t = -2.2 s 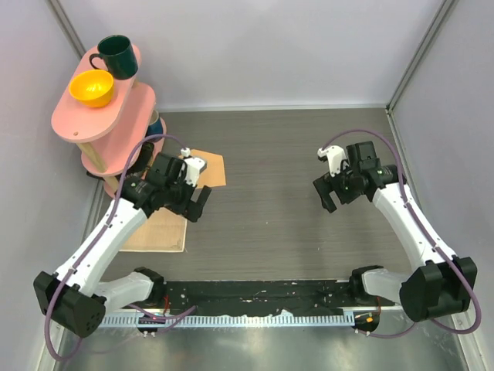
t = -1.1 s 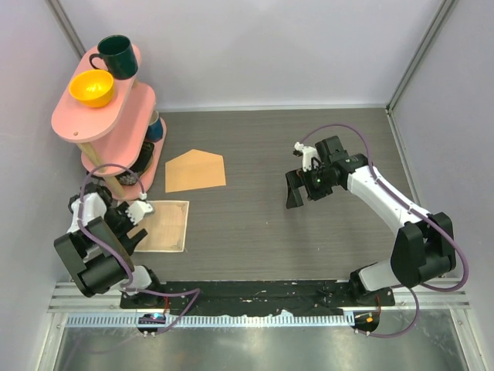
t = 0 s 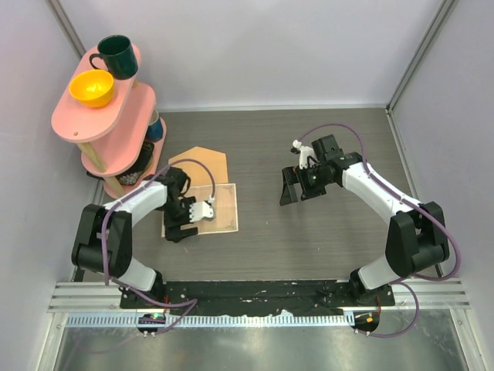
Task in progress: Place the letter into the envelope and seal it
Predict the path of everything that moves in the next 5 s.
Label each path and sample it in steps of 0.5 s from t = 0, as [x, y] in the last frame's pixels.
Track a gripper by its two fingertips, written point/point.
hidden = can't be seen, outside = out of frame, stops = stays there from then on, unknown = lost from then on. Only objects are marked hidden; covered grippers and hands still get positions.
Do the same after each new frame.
cream and tan letter sheet: [201, 210] [212, 207] [223, 204] [233, 200] [234, 198] [240, 194] [245, 187] [247, 189] [245, 189] [244, 189] [254, 198]
robot's left gripper: [178, 222]/[178, 242] [212, 220]/[212, 240] [203, 209]/[208, 228] [205, 208]/[210, 227] [209, 207]/[213, 226] [212, 208]/[217, 228] [196, 175]/[210, 201] [198, 181]/[212, 208] [212, 191]/[217, 209] [220, 190]/[220, 191] [223, 188]/[223, 188]
robot's right gripper: [282, 204]/[301, 199] [281, 205]/[300, 201] [273, 203]/[290, 203] [266, 200]/[278, 204] [258, 196]/[265, 200] [260, 198]/[260, 198] [269, 181]/[269, 181] [278, 196]/[278, 196] [278, 195]/[278, 195] [280, 208]/[283, 182] [287, 242]/[289, 216]

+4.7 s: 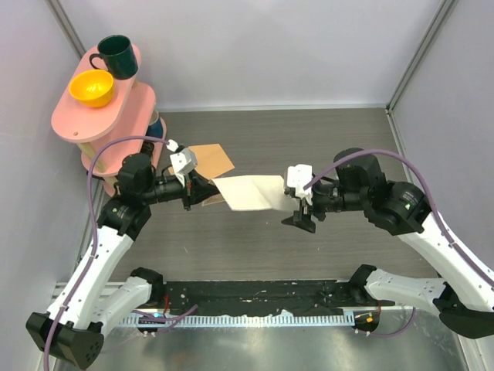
cream and tan letter sheet: [251, 192] [255, 201] [254, 218] [251, 227] [248, 235] [255, 236] [253, 250] [246, 239] [254, 231] [258, 225] [255, 228]
robot's left gripper: [221, 188]/[221, 189] [222, 191]/[222, 192] [218, 201]/[218, 201] [228, 212]/[228, 213] [232, 211]/[232, 211] [232, 215]/[232, 215] [232, 219]/[232, 219] [232, 216]/[232, 218] [205, 182]/[211, 215] [238, 196]/[234, 231] [251, 207]/[250, 228]
robot's right gripper: [283, 220]/[285, 193] [291, 240]/[294, 214] [323, 240]/[330, 209] [279, 222]/[284, 196] [270, 243]/[271, 216] [269, 234]/[272, 206] [270, 241]/[270, 211] [269, 233]/[269, 230] [286, 229]/[286, 229] [285, 224]/[285, 224] [282, 221]/[282, 221]

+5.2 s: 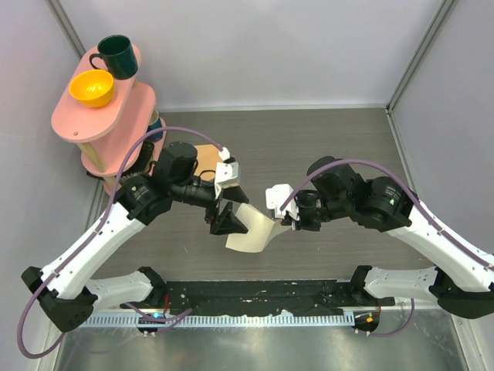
cream and tan letter sheet: [254, 229] [255, 221] [252, 225] [251, 231] [255, 233] [255, 235] [252, 230] [254, 195] [248, 195] [247, 215] [249, 218]
robot's left gripper: [249, 203]/[249, 230] [249, 194]/[247, 227] [239, 189]/[236, 225] [250, 216]/[249, 230] [248, 227]/[248, 228] [242, 230]/[241, 231] [241, 224]/[240, 233] [182, 155]/[196, 170] [204, 177]/[212, 203] [234, 198]/[237, 227] [239, 209]/[240, 228]
robot's right gripper: [282, 222]/[282, 222] [282, 225]/[282, 225] [282, 223]/[282, 223] [280, 221]/[280, 221] [277, 232]/[275, 214] [281, 236]/[279, 220] [276, 230]/[276, 230] [273, 202]/[273, 202] [267, 200]/[267, 200] [257, 214]/[257, 214] [256, 215]/[256, 215]

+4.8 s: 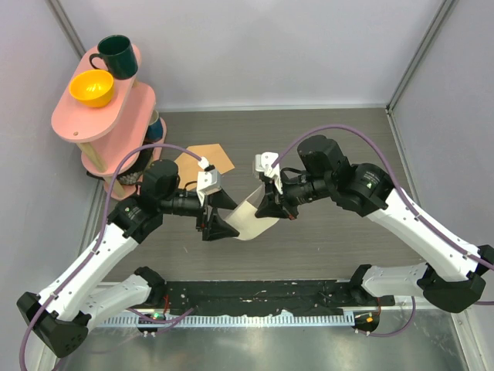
cream and tan letter sheet: [250, 217] [248, 219] [247, 223] [246, 225] [248, 228] [249, 229] [250, 228] [251, 224] [253, 219] [255, 212] [256, 202]
robot's left gripper: [238, 208]/[240, 233] [240, 211]/[241, 226] [243, 221]/[243, 225] [240, 225]/[240, 227] [243, 228]/[243, 231] [248, 210]/[247, 227] [253, 210]/[253, 211] [246, 218]/[246, 221] [241, 222]/[240, 225] [237, 214]/[237, 223] [242, 203]/[242, 209]
robot's right gripper: [256, 214]/[256, 214] [256, 213]/[256, 213] [256, 212]/[256, 212] [263, 223]/[263, 201] [257, 221]/[256, 215] [259, 221]/[259, 221] [259, 225]/[259, 218] [260, 221]/[260, 221] [262, 214]/[262, 214] [264, 204]/[264, 204] [264, 203]/[264, 203]

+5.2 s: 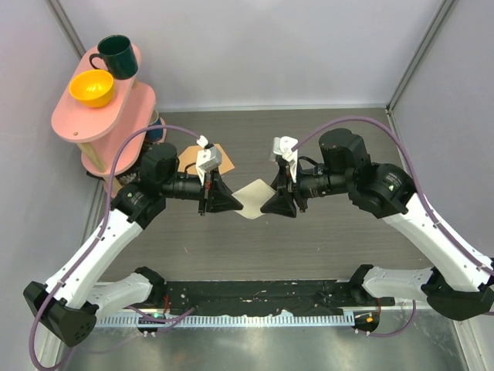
cream and tan letter sheet: [256, 199] [259, 203] [259, 203] [258, 209] [259, 199] [267, 155] [263, 154] [258, 159] [244, 166] [213, 173] [201, 177]
robot's left gripper: [243, 205]/[243, 206] [245, 209]/[245, 210] [244, 209]/[244, 209] [241, 215]/[241, 216] [236, 199]/[241, 222] [214, 155]/[236, 185] [254, 157]/[265, 183] [260, 165]/[260, 166] [238, 161]/[238, 162] [201, 171]/[201, 171] [194, 174]/[194, 174]
robot's right gripper: [261, 209]/[263, 196] [246, 196]/[246, 196] [248, 195]/[249, 194] [252, 189]/[253, 186] [259, 177]/[259, 177] [287, 135]/[287, 135] [283, 140]/[283, 140] [281, 144]/[281, 144] [276, 137]/[288, 152] [239, 143]/[248, 137] [211, 163]/[217, 160]

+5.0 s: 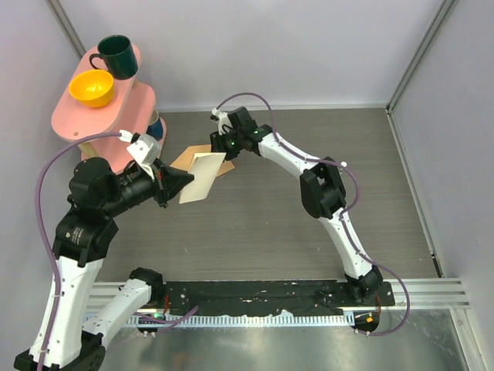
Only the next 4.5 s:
cream and tan letter sheet: [201, 177] [202, 184] [206, 196] [210, 215] [211, 211] [212, 211] [213, 211] hidden hidden hidden
orange envelope: [201, 166] [202, 167] [233, 175] [272, 203] [272, 203] [272, 203] [265, 206] [258, 216] [248, 228] [239, 241]
robot's left gripper: [194, 174]/[194, 174] [195, 180]/[195, 180] [200, 192]/[200, 192] [203, 210]/[204, 211] [205, 208]/[205, 208] [205, 207]/[205, 207] [207, 206]/[208, 206] [204, 221]/[204, 222] [212, 229]/[211, 229] [221, 221]/[221, 222]
robot's right gripper: [211, 163]/[217, 160] [219, 163]/[223, 162] [252, 186]/[254, 186] [279, 221]/[283, 221] [289, 197]/[306, 193] [292, 197]/[305, 195] [280, 194]/[285, 195] [266, 200]/[266, 200] [252, 215]/[252, 215] [246, 222]/[246, 222]

